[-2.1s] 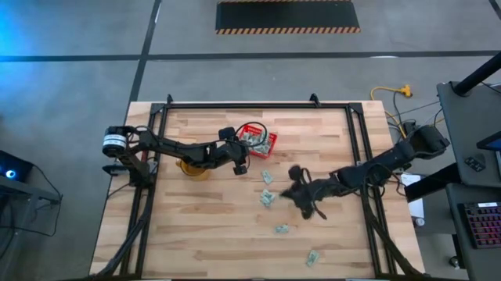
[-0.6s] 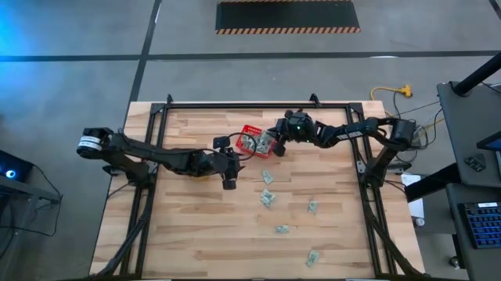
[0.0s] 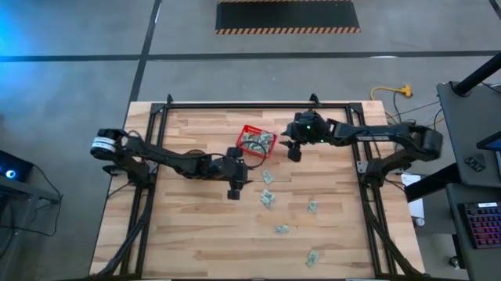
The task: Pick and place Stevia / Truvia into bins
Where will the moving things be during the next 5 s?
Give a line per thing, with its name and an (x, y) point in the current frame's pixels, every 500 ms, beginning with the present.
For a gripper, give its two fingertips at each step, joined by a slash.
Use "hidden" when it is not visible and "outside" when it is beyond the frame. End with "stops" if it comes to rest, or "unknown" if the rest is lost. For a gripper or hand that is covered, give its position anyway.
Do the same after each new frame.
green sweetener packet: (267, 177) (267, 177) (267, 177) (267, 177) (267, 177) (267, 178) (267, 175) (262, 151) (258, 141) stops
robot's left gripper: (253, 169)/(252, 179) (265, 176)/(264, 185) (270, 180)/(268, 188) (269, 176)/(267, 184) (268, 177)/(267, 184) (267, 179)/(267, 182) (270, 182)/(270, 182) (266, 149)/(266, 149) (255, 136)/(255, 136) (252, 136)/(255, 143) (252, 148)/(254, 156)
robot's right gripper: (279, 143)/(280, 136) (301, 160)/(301, 154) (304, 156)/(304, 151) (307, 160)/(307, 156) (306, 159)/(306, 156) (306, 159)/(306, 156) (306, 159)/(306, 156) (306, 159)/(306, 156) (306, 158)/(306, 156) (306, 170)/(305, 167) (309, 191)/(308, 188)

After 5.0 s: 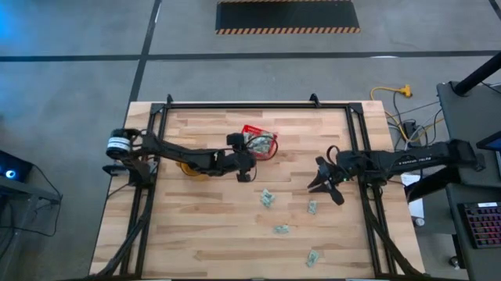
green sweetener packet: (312, 207) (312, 207) (312, 207) (312, 207) (311, 207) (310, 208) (306, 204) (290, 174) (276, 144) (264, 139) (261, 140)
robot's left gripper: (252, 148)/(254, 156) (255, 166)/(256, 175) (255, 166)/(255, 175) (255, 166)/(255, 175) (254, 166)/(255, 175) (253, 167)/(253, 176) stops
robot's right gripper: (309, 191)/(308, 188) (314, 208)/(313, 205) (314, 213)/(314, 211) (308, 210)/(307, 207) (310, 208)/(309, 206) (309, 209)/(309, 206) (307, 204)/(307, 204) (292, 174)/(292, 174) (277, 141)/(277, 141) (263, 139)/(263, 139) (262, 139)/(263, 134)

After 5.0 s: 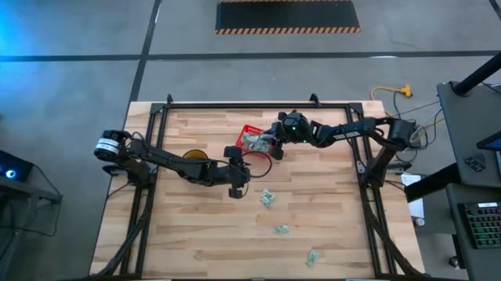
green sweetener packet: (267, 198) (267, 198) (267, 198) (267, 198) (267, 201) (267, 204) (262, 187) (258, 156) (257, 143) stops
robot's left gripper: (250, 164)/(250, 173) (258, 177)/(257, 186) (266, 191)/(263, 200) (268, 198)/(265, 206) (268, 202)/(265, 210) (268, 205)/(268, 206) (268, 181)/(268, 182) (254, 140)/(254, 140) (250, 134)/(250, 135) (249, 134)/(251, 140) (251, 161)/(252, 169)
robot's right gripper: (262, 139)/(263, 134) (280, 157)/(279, 149) (297, 177)/(295, 171) (301, 180)/(300, 175) (300, 179)/(299, 175) (300, 179)/(299, 176) (300, 179)/(299, 176) (300, 178)/(299, 175) (299, 178)/(299, 175) (295, 179)/(294, 176) (294, 188)/(293, 184)

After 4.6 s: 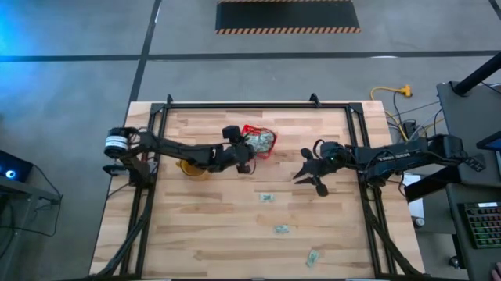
green sweetener packet: (267, 197) (267, 197) (267, 197) (267, 197) (268, 197) (267, 186) (265, 151) (265, 142) stops
robot's left gripper: (249, 137)/(251, 144) (251, 164)/(251, 173) (249, 165)/(250, 174) (246, 166)/(247, 174) (246, 167)/(247, 176) (246, 167)/(247, 176) (246, 167)/(247, 176) (246, 167)/(247, 175) (250, 173)/(250, 181) (261, 179)/(261, 188) (274, 204)/(273, 213)
robot's right gripper: (294, 182)/(293, 179) (294, 189)/(292, 185) (281, 191)/(279, 186) (268, 200)/(267, 195) (269, 199)/(268, 196) (268, 192)/(268, 192) (266, 145)/(266, 145) (266, 144)/(266, 142) (274, 149)/(274, 141) (301, 178)/(299, 172) (312, 205)/(309, 199)

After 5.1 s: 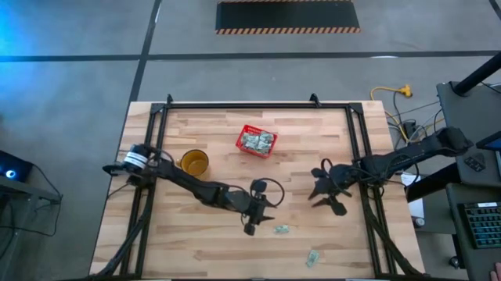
green sweetener packet: (282, 229) (282, 229) (282, 229) (282, 229) (280, 228) (272, 207) (263, 161) (260, 143) stops
robot's left gripper: (276, 208)/(274, 217) (280, 222)/(277, 230) (280, 225)/(277, 233) (278, 227)/(275, 234) (278, 229)/(278, 230) (276, 198)/(276, 198) (256, 142)/(256, 142) (250, 135)/(250, 135) (248, 134)/(250, 141) (254, 164)/(255, 174) (255, 182)/(256, 192)
robot's right gripper: (312, 206)/(309, 200) (311, 205)/(309, 200) (311, 206)/(309, 200) (311, 206)/(309, 200) (311, 205)/(309, 200) (311, 205)/(309, 200) (310, 205)/(308, 199) (310, 205)/(308, 199) (311, 210)/(308, 205) (322, 244)/(317, 239) (314, 259)/(309, 253)

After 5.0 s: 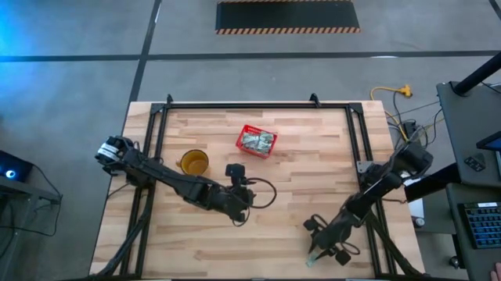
green sweetener packet: (312, 258) (311, 257) (309, 257) (298, 237) (283, 182) (268, 141) (258, 138) stops
robot's left gripper: (255, 182)/(256, 192) (254, 182)/(255, 193) (252, 183)/(253, 193) (251, 191)/(251, 201) (247, 201)/(246, 212) (246, 201)/(245, 211) (246, 201)/(245, 211) (246, 201)/(245, 211) (266, 190)/(266, 200) (264, 148)/(266, 160) (222, 144)/(225, 156)
robot's right gripper: (314, 259)/(309, 253) (313, 260)/(309, 254) (310, 255)/(309, 254) (299, 238)/(299, 238) (278, 167)/(278, 167) (269, 141)/(269, 140) (260, 134)/(260, 134) (259, 137)/(260, 131) (269, 151)/(267, 143) (297, 154)/(295, 145) (312, 154)/(311, 145)

